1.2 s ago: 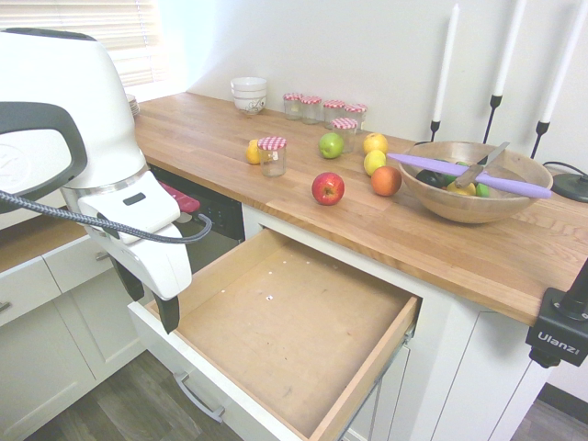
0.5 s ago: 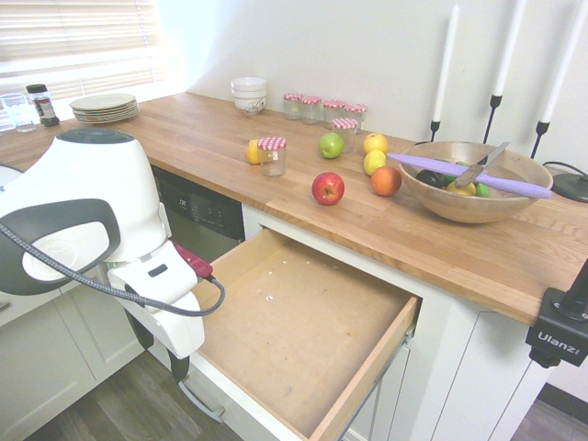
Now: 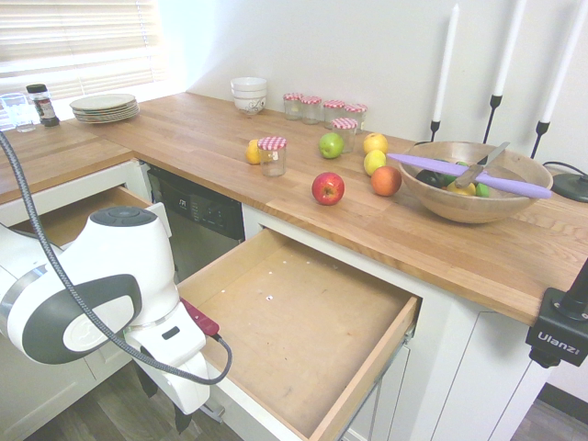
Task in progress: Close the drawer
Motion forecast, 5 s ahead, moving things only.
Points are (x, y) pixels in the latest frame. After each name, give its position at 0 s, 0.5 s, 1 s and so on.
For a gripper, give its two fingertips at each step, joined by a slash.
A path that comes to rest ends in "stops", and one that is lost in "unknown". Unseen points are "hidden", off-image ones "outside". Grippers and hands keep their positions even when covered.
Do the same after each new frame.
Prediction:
wooden drawer with white front: (270, 331) (270, 331) (270, 331) (270, 331) (272, 328) (287, 315) (310, 293) (329, 275) (335, 270) stops
gripper: (184, 423)/(156, 392) (188, 439)/(161, 409) (192, 439)/(166, 409) (188, 428)/(174, 412) (194, 415)/(184, 404) (213, 392)/(213, 392) (257, 354)/(257, 354) (279, 323)/(279, 323) (293, 300)/(293, 300) (284, 292)/(284, 292) (264, 329)/(264, 329)

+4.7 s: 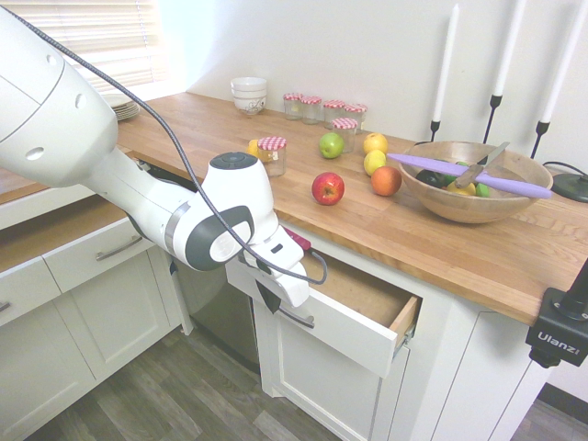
wooden drawer with white front: (335, 269) (335, 269) (335, 269) (341, 264) (347, 259) (352, 255) (354, 252) (357, 250) stops
gripper: (275, 306)/(275, 306) (260, 342)/(260, 342) (274, 346)/(274, 346) (284, 323)/(284, 323) (299, 308)/(299, 308) (308, 292)/(308, 292) (313, 288)/(313, 288) (318, 273)/(318, 273) (320, 261)/(320, 261) (301, 292)/(301, 292) (265, 306)/(265, 306)

